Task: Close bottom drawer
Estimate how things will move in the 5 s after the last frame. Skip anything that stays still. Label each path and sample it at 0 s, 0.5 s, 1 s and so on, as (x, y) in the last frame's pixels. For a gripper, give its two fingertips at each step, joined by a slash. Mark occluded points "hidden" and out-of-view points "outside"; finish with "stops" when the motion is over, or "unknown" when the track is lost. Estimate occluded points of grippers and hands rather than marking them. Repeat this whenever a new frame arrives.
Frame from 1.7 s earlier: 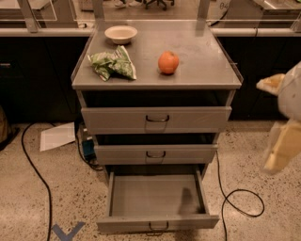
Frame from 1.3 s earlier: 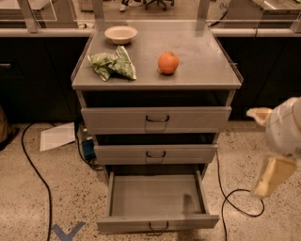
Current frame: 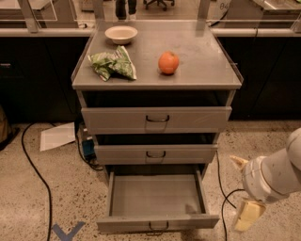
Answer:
white robot gripper with yellow fingers: (230, 157)/(238, 229) (220, 173)/(227, 235) (210, 189)/(216, 239) (206, 190)/(210, 239) (196, 195)/(202, 239) (187, 201)/(194, 239) (185, 207)/(191, 239) (182, 210)/(188, 239) (175, 214)/(180, 239) (169, 221)/(173, 239) (167, 228)/(172, 239)

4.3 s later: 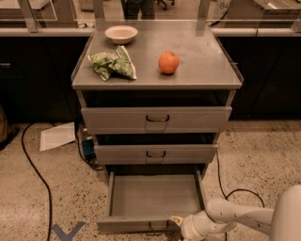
grey drawer with metal handle: (157, 202) (157, 202) (157, 202) (157, 202) (157, 201) (156, 194) (156, 191) (156, 179) (155, 175) (155, 172) (155, 169)
white robot gripper with yellow fingers: (169, 218)/(174, 239) (168, 226)/(172, 239) (168, 228)/(172, 239) (169, 226)/(173, 239) (170, 220)/(174, 239) (168, 212)/(173, 239) (167, 207)/(173, 239) (170, 194)/(172, 230) (171, 189)/(172, 224) (171, 185)/(172, 220) (170, 182)/(172, 216)

